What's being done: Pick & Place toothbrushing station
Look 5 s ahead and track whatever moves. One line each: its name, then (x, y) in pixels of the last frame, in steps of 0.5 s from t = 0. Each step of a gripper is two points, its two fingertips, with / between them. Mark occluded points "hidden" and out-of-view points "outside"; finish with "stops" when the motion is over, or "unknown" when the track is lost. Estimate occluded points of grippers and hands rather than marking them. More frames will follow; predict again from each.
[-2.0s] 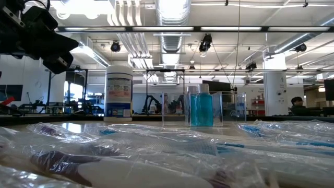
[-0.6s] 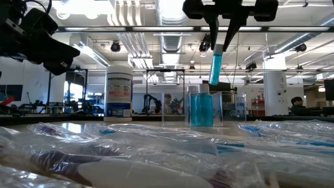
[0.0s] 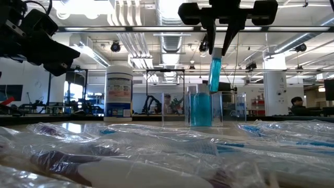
small bottle of blue mouthwash: (215, 69) (210, 73) (211, 77) (212, 88) (212, 98) (212, 105) stops
robot's left gripper: (76, 58)/(75, 58) (76, 61)/(75, 60) (75, 61)/(75, 60) (75, 61)/(75, 61) (75, 61)/(74, 61) (76, 61)/(75, 60) (77, 65)/(77, 65) (84, 63)/(84, 63) (83, 48)/(83, 47) (80, 48)/(79, 47) (97, 45)/(96, 44)
robot's right gripper: (220, 55)/(212, 55) (216, 61)/(209, 60) (217, 63)/(210, 63) (217, 76)/(210, 76) (219, 79)/(206, 80) (222, 58)/(209, 59) (213, 16)/(210, 20) (241, 33)/(241, 33) (249, 29)/(249, 29) (257, 25)/(257, 25) (253, 51)/(253, 51)

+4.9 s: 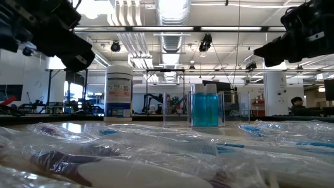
wrapped blue and white toothbrush: (162, 133) (162, 133) (162, 133) (162, 133) (163, 133) (167, 128) (153, 81) (158, 58) (168, 42) (178, 25) (176, 28)
robot's left gripper: (91, 41)/(90, 41) (106, 78)/(103, 76) (130, 108)/(110, 106) (131, 131)/(108, 135) (127, 130)/(121, 131) (124, 120)/(124, 120) (149, 40)/(149, 40) (163, 3)/(163, 3) outside stops
robot's right gripper: (254, 51)/(254, 52) (253, 48)/(253, 48) (253, 48)/(253, 48) (252, 46)/(252, 46) (252, 46)/(252, 46) (251, 40)/(251, 40) (246, 40)/(246, 40) (208, 11)/(205, 19) (181, 17)/(179, 34) (174, 15)/(172, 28) (172, 19)/(172, 19)

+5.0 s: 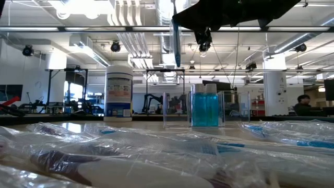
wrapped blue and white toothbrush: (176, 28) (179, 28) (198, 39) (217, 51) (236, 63) (227, 72) (218, 80) (212, 86) stops
robot's left gripper: outside outside outside outside (106, 11)/(106, 10) (106, 11)/(106, 11) (106, 14)/(106, 13) (106, 15)/(105, 14) (101, 8)/(101, 7) (139, 44)/(126, 30) (155, 111)/(142, 110)
robot's right gripper: (172, 19)/(172, 19) (176, 18)/(175, 18) (210, 16)/(210, 16) (233, 41)/(233, 41) (232, 55)/(232, 56) (220, 71)/(220, 71) (206, 83)/(206, 83) (212, 76)/(213, 77) (230, 49)/(230, 51) (240, 50)/(239, 51) (241, 52)/(239, 54)

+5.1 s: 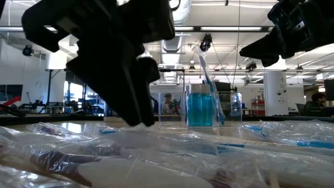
wrapped blue and white toothbrush: (235, 146) (232, 144) (226, 135) (211, 104) (177, 33) (180, 39) (183, 38) (186, 36) (183, 35) (198, 22) (190, 22)
wrapped blue and white toothbrush: (312, 144) (312, 144) (305, 143) (291, 141) stops
robot's left gripper: (150, 121)/(135, 119) (148, 135)/(135, 139) (147, 136)/(145, 136) (136, 102)/(136, 103) (131, 41)/(131, 41) (144, 27)/(144, 28) (145, 23)/(145, 23) (145, 21)/(145, 21) (146, 4)/(145, 8) outside outside
robot's right gripper: (241, 52)/(239, 54) (241, 52)/(239, 54) (241, 51)/(239, 53) (241, 43)/(239, 46) (234, 3)/(228, 13) (195, 8)/(193, 22) (163, 27)/(167, 36) (164, 40)/(166, 44) (164, 36)/(164, 36) (174, 11)/(174, 11) (168, 7)/(168, 8)

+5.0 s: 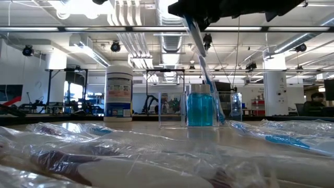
wrapped blue and white toothbrush: (190, 22) (188, 23) (185, 22) (185, 22) (185, 17) (173, 26) (158, 39) (165, 75) (167, 84) (167, 91) (164, 91)
robot's left gripper: outside outside outside outside outside outside (156, 24)/(156, 24) (164, 59)/(165, 59) (169, 74)/(169, 73) (166, 73)/(169, 68) (148, 51)/(152, 42)
robot's right gripper: (168, 7)/(168, 8) (165, 6)/(165, 7) (162, 6)/(162, 6) (162, 6)/(162, 6) (163, 7)/(163, 11) (192, 7)/(188, 15) (239, 16)/(235, 19) (245, 29)/(245, 29) (245, 28)/(245, 28) (245, 28)/(245, 28) (246, 30)/(246, 30)

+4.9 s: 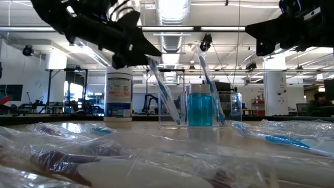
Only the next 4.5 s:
robot's left gripper: (155, 58)/(159, 50) (120, 36)/(117, 24) (101, 46)/(100, 45) (101, 35)/(101, 35) (96, 45)/(96, 44) (88, 48)/(88, 47) (82, 49)/(81, 49) (81, 50)/(80, 49) (78, 51)/(76, 50) (77, 51)/(76, 50)
robot's right gripper: (245, 29)/(245, 29) (248, 29)/(248, 30) (249, 33)/(249, 33) (248, 30)/(248, 30) (249, 49)/(249, 50) (304, 57)/(304, 57) outside outside outside outside

